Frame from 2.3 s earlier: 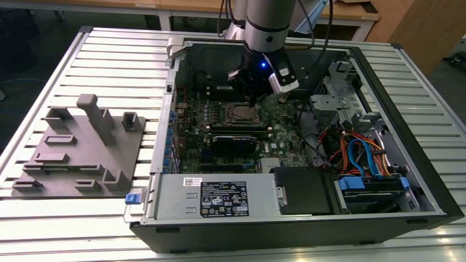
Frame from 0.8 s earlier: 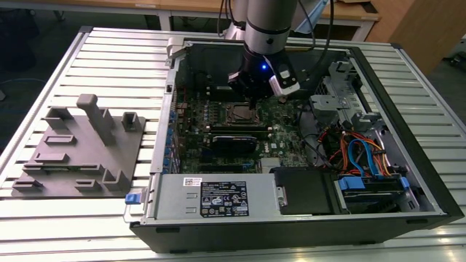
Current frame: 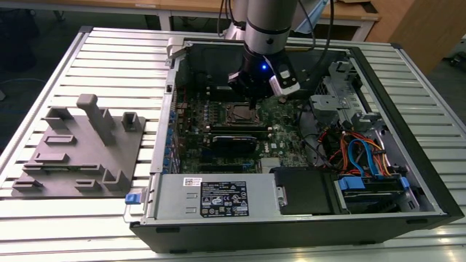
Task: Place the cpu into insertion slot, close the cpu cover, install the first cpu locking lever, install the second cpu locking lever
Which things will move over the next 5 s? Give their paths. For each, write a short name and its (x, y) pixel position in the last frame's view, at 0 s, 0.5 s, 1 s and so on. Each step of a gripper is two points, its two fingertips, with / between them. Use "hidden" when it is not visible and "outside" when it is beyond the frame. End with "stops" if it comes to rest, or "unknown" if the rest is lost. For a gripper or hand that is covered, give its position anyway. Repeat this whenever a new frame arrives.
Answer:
metal cpu locking lever: (255, 114) (255, 114) (255, 114) (254, 114) (254, 115) (253, 115) (253, 115) (252, 116) (248, 116) (246, 117) (244, 118)
gripper: (251, 111)/(251, 111) (252, 112)/(252, 112) (250, 113)/(250, 113) (249, 114)/(249, 114) (249, 117)/(249, 117) (249, 116)/(249, 116) (250, 117)/(250, 117) (247, 121)/(247, 121) (240, 123)/(240, 123) (237, 125)/(237, 125) (234, 125)/(234, 125)

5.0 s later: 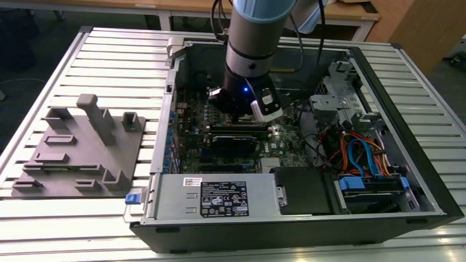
gripper: (234, 125)/(234, 125) (232, 126)/(232, 126) (231, 126)/(231, 126) (230, 127)/(230, 127) (228, 128)/(228, 128) stops

